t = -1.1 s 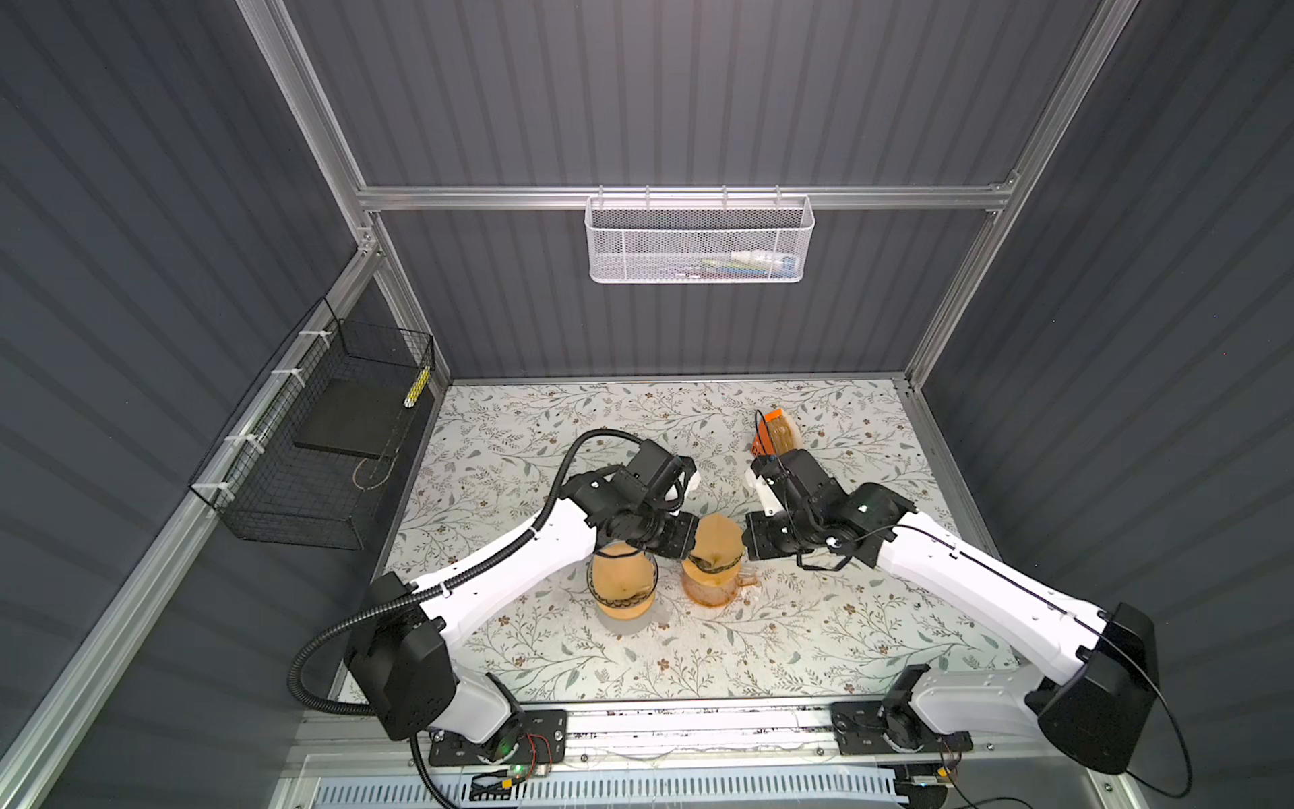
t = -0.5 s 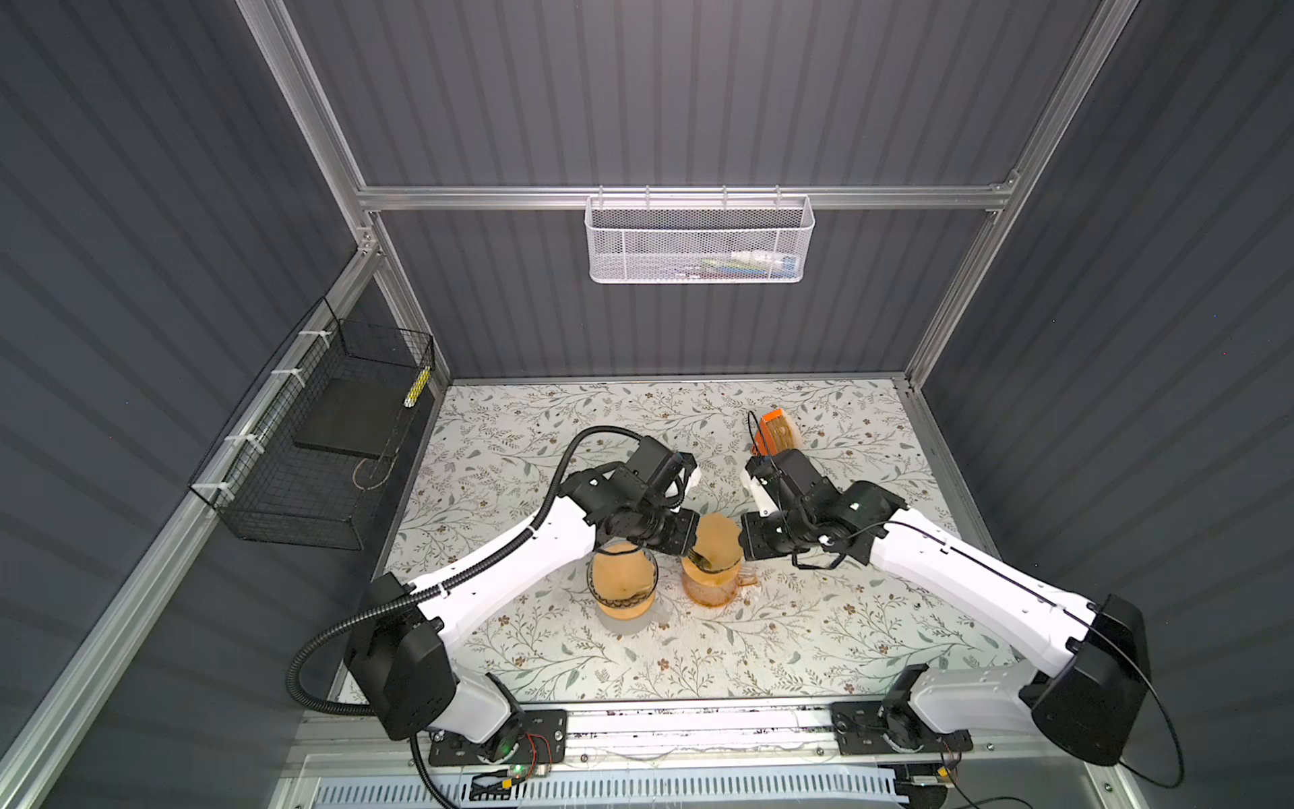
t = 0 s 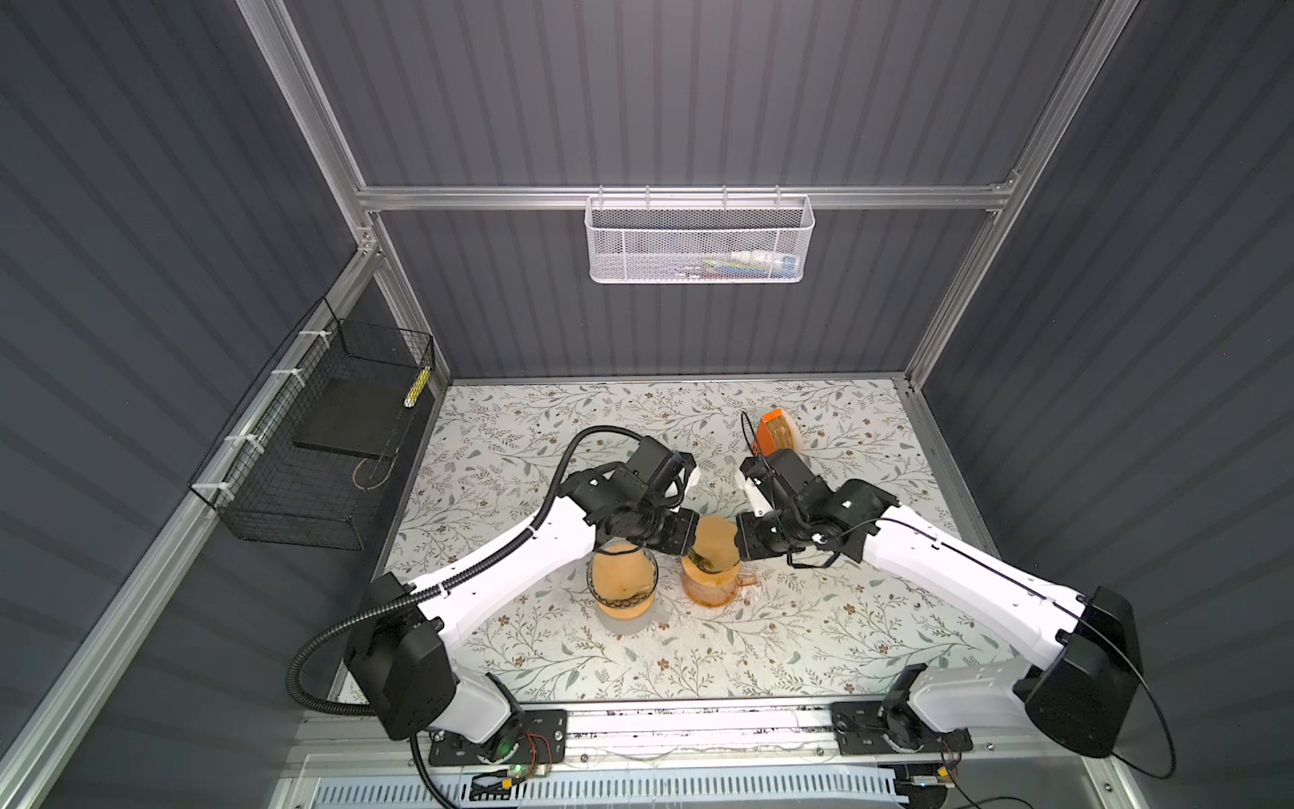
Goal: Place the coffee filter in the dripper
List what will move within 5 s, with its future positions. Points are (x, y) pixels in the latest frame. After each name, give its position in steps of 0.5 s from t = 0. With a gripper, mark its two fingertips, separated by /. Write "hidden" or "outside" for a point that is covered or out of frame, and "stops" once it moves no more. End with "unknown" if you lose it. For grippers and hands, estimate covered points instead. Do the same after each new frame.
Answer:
robot's left gripper: (692, 537)/(695, 538) (691, 539)/(693, 539) (702, 536)/(704, 536) (712, 549)/(714, 550) (708, 555)/(710, 556) (703, 549)/(705, 550) (698, 539)/(700, 540) (693, 525)/(696, 525) (646, 470)/(670, 469) (558, 443)/(607, 429) (503, 462)/(554, 450)
robot's right gripper: (737, 542)/(737, 542) (735, 543)/(736, 543) (734, 543)/(734, 543) (734, 542)/(734, 542) (734, 542)/(734, 542) (730, 538)/(735, 537) (732, 535)/(744, 534) (735, 531)/(747, 529) (757, 498)/(777, 497) (813, 467)/(863, 474) (860, 471)/(911, 486)

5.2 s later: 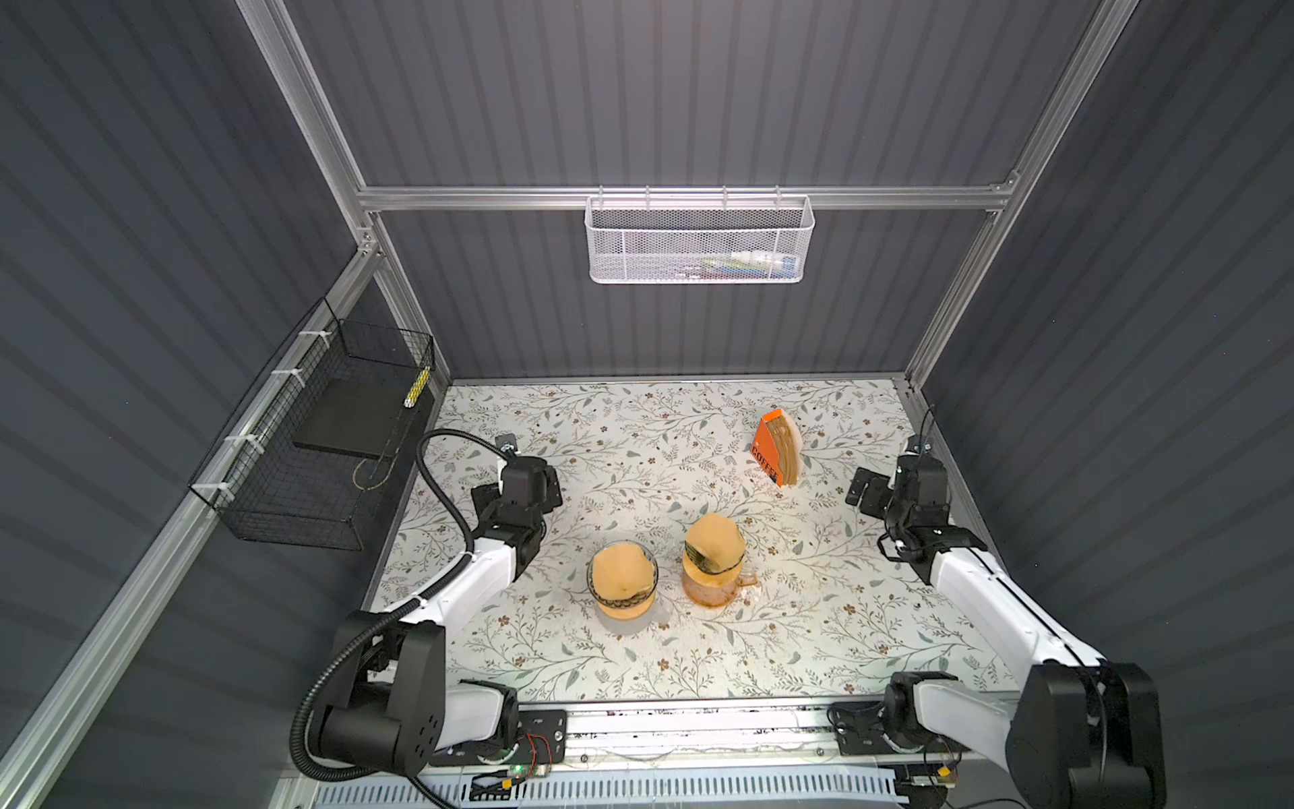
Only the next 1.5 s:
robot's left gripper: (486, 483)/(537, 470) (484, 507)/(532, 495) (490, 496)/(538, 488) (493, 493)/(540, 486)

